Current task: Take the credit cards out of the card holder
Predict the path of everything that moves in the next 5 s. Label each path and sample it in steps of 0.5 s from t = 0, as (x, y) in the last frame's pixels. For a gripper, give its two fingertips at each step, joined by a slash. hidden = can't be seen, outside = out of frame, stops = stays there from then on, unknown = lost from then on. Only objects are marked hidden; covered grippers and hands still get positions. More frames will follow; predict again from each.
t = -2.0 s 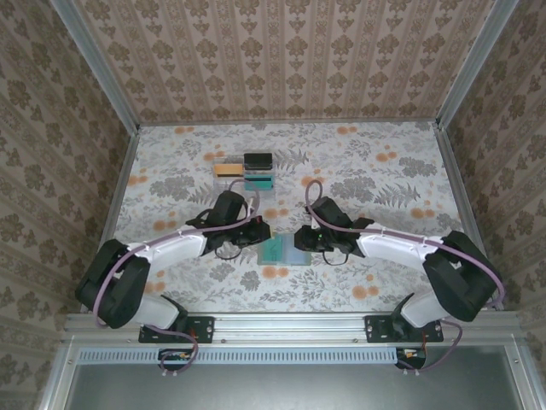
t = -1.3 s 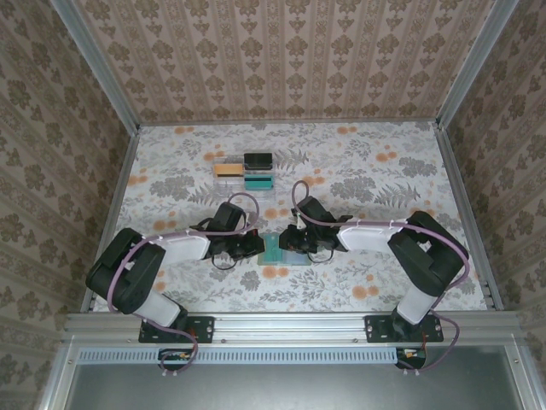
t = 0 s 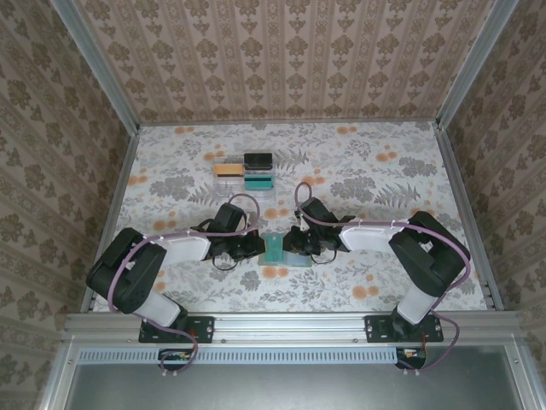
teal credit card: (274, 248) (273, 248) (272, 249) (276, 247) (278, 247) (280, 247) (293, 244) (297, 230) (288, 212) (286, 212) (277, 208)
robot's left gripper: (264, 250)/(264, 250) (265, 250)/(265, 250) (261, 251)/(262, 251) (258, 250)/(260, 250) (267, 250)/(267, 250) (266, 250)/(267, 250) (263, 249)/(263, 249) (266, 226)/(274, 221) (277, 213)/(281, 209) (279, 210)/(279, 210) (272, 207)/(272, 207)
robot's right gripper: (283, 248)/(287, 249) (281, 249)/(284, 251) (282, 248)/(283, 248) (287, 247)/(287, 247) (285, 246)/(289, 247) (286, 247)/(287, 247) (301, 246)/(301, 246) (304, 229)/(305, 229) (294, 213)/(295, 213) (293, 213)/(295, 214) (294, 212)/(311, 219)

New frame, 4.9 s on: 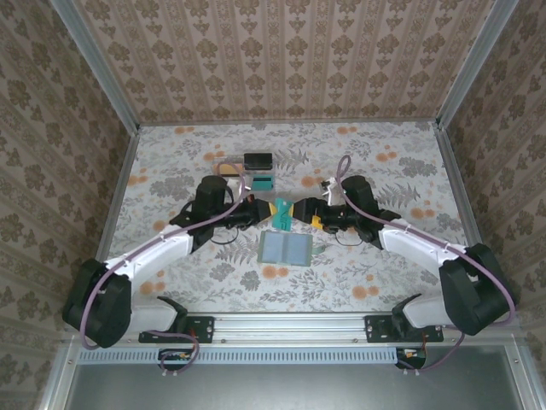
teal credit card: (282, 214) (265, 190) (263, 183) hidden hidden hidden hidden (260, 175) stops
robot's left gripper: (275, 211)/(275, 211) (254, 187)/(254, 187) (255, 181)/(255, 181) (260, 184)/(260, 184) (258, 182)/(258, 182) (260, 179)/(260, 179) (259, 178)/(259, 179) (256, 173)/(257, 178) (256, 165)/(257, 170) (256, 168)/(258, 175) (253, 156)/(259, 168)
robot's right gripper: (290, 212)/(306, 220) (304, 206)/(325, 211) (309, 201)/(331, 205) (310, 198)/(332, 204) (310, 199)/(331, 205) stops

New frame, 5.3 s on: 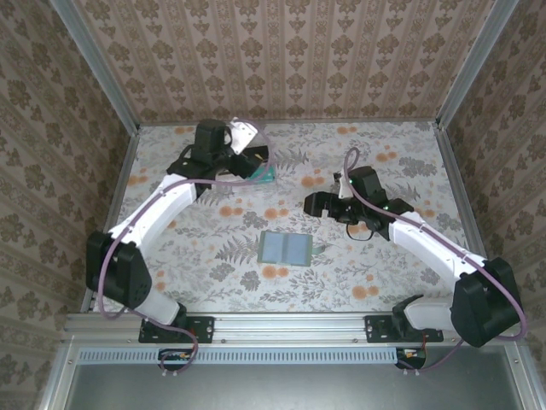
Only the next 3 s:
robot's left gripper: (231, 135)/(256, 156) (210, 179)/(227, 179) (262, 238)/(262, 239) (270, 252)/(270, 252) (272, 245)/(279, 246) (199, 196)/(231, 192) (145, 221)/(176, 213)
robot's right gripper: (305, 206)/(328, 211) (300, 236)/(309, 235) (308, 254)/(308, 254) (309, 256)/(310, 256) (309, 254)/(312, 254) (319, 211)/(350, 211) (364, 200)/(397, 201)

